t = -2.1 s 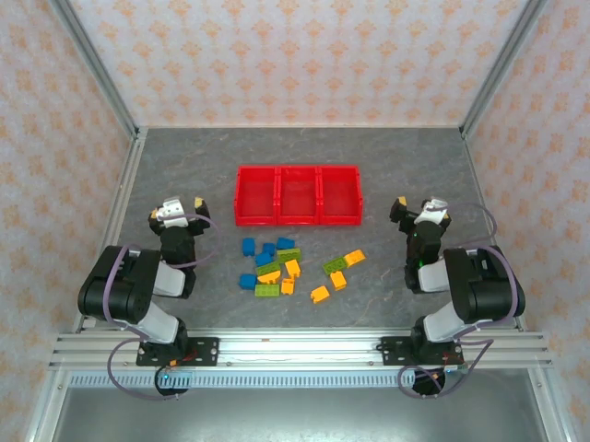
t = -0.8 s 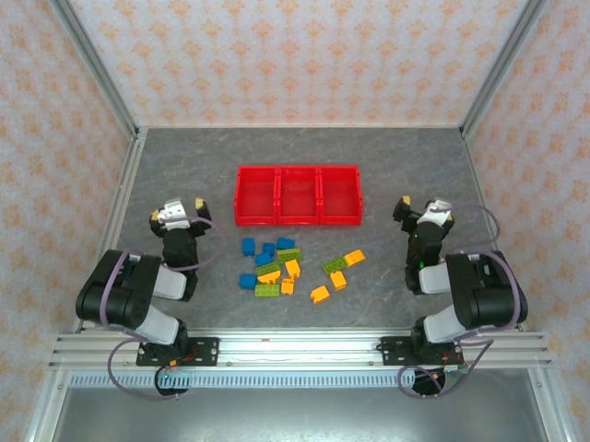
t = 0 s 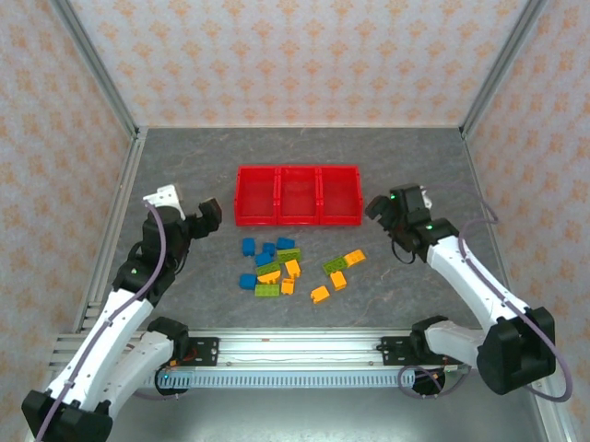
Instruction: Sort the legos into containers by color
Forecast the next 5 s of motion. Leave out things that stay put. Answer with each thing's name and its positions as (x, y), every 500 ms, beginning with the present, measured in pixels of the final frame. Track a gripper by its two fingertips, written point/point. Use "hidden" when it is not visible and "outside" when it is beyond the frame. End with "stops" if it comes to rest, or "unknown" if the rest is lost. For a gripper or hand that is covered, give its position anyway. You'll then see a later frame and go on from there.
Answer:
orange lego brick: (354, 258) hidden hidden hidden hidden hidden hidden (334, 205) stops
robot's left gripper: (177, 210)/(211, 201) (196, 225)/(228, 221) (199, 223)/(230, 221) stops
robot's right gripper: (376, 209)/(400, 231) (343, 243)/(370, 262) (349, 245)/(370, 261) (355, 255)/(369, 266) (361, 257)/(368, 262) (344, 188)/(352, 191) (335, 187)/(344, 187) (327, 188)/(352, 189) (326, 227)/(356, 235) (325, 253)/(349, 264) (328, 256)/(346, 265)

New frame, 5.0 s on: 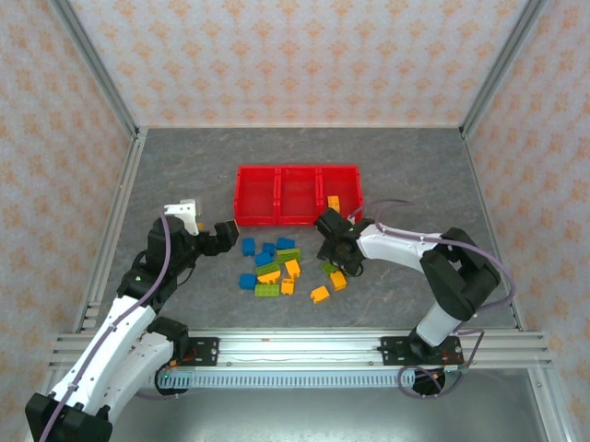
orange lego brick: (338, 280) (341, 284) (342, 285) (342, 285) (342, 285) (342, 285) (342, 285) hidden hidden hidden (335, 182)
green lego brick: (333, 265) (328, 259) (294, 186) (290, 190) stops
robot's right gripper: (327, 256)/(346, 265) (335, 259)/(344, 262) (294, 167)/(303, 169) (286, 180)/(299, 178) (284, 171)/(314, 168) (321, 220)/(354, 224) (331, 274)/(362, 275) (335, 283)/(355, 281) (334, 274)/(344, 273) (324, 196)/(334, 196) (329, 171)/(339, 171)

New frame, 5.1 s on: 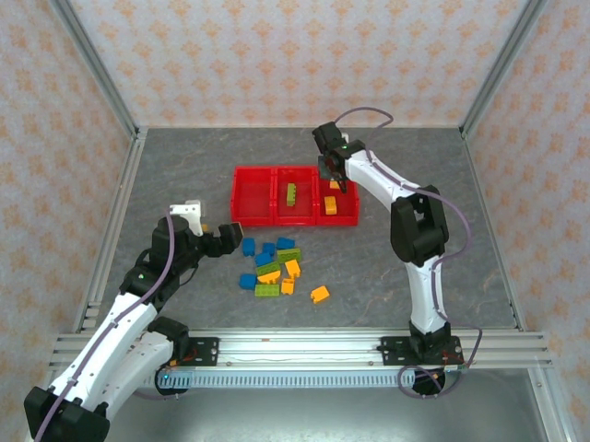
orange lego brick: (320, 295) (320, 295) (320, 295) (320, 295) (320, 295) (320, 295) hidden hidden hidden (331, 191) (331, 191)
robot's right gripper: (328, 172)/(343, 172) (317, 176)/(347, 177) (303, 227)/(337, 220) (310, 281)/(341, 272) (312, 297)/(335, 287) (317, 297)/(329, 292) (310, 234)/(323, 230) (328, 178)/(340, 179) (327, 175)/(342, 177) (319, 173)/(346, 178) (309, 222)/(339, 222)

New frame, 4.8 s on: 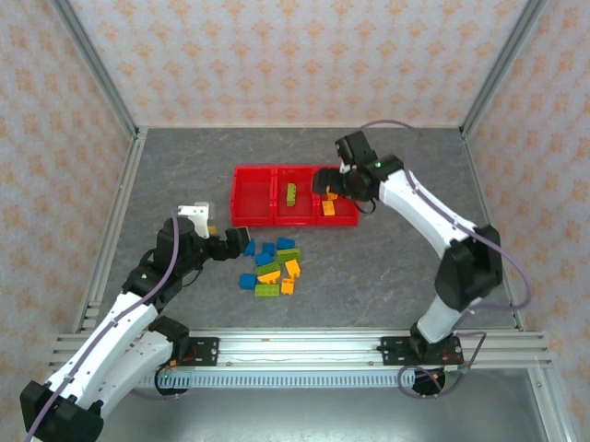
orange lego brick: (292, 269) (292, 269) (292, 269) (292, 269) hidden hidden hidden (341, 203) (343, 208) stops
robot's left gripper: (216, 229)/(245, 229) (216, 229)/(245, 230) (216, 229)/(246, 230) (215, 229)/(245, 230) (215, 229)/(245, 230) (215, 229)/(245, 230) (215, 229)/(245, 230) (215, 229)/(245, 230) (215, 229)/(245, 230) (217, 230)/(246, 229) (271, 275)/(300, 282)
robot's right gripper: (319, 187)/(348, 191) (295, 253)/(328, 252) (281, 271)/(307, 267) (283, 267)/(300, 263) (291, 265)/(301, 263) (297, 258)/(305, 256) (320, 194)/(328, 193) (335, 188)/(344, 186) (326, 189)/(353, 182) (336, 206)/(370, 205) (349, 231)/(383, 231)

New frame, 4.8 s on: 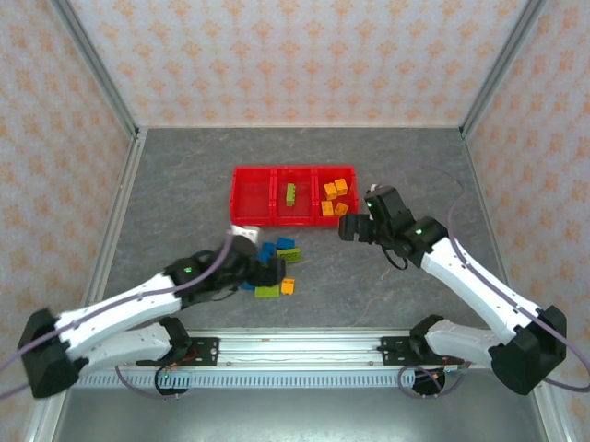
orange lego brick: (288, 286) hidden hidden hidden hidden hidden hidden hidden hidden hidden (332, 200)
robot's left gripper: (250, 260)/(281, 264) (277, 276)/(304, 282) (280, 281)/(304, 286) (286, 280)/(306, 284) (291, 278)/(306, 281) (294, 281)/(305, 284) (296, 278)/(306, 280) (285, 211)/(295, 211) (296, 188)/(305, 188) (322, 186)/(331, 187) (325, 184)/(343, 186)
robot's right gripper: (346, 225)/(381, 225) (350, 236)/(384, 237) (349, 236)/(382, 237) (349, 236)/(382, 237) (349, 237)/(382, 237) (349, 237)/(382, 238) (354, 232)/(388, 235) (370, 222)/(404, 229) (374, 221)/(408, 228) stops

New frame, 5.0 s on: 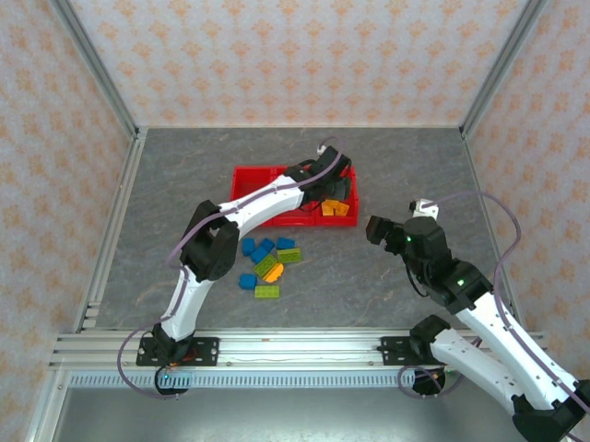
curved orange lego brick: (274, 273) (274, 273) hidden hidden hidden hidden hidden hidden hidden hidden (338, 198)
robot's left gripper: (325, 184)/(342, 186) (298, 188)/(324, 194) (278, 242)/(296, 251) (275, 260)/(290, 267) (273, 267)/(284, 272) (278, 269)/(284, 272) (287, 251)/(292, 253) (312, 187)/(317, 187) (345, 179)/(351, 179) (327, 176)/(352, 179) (269, 224)/(302, 228)

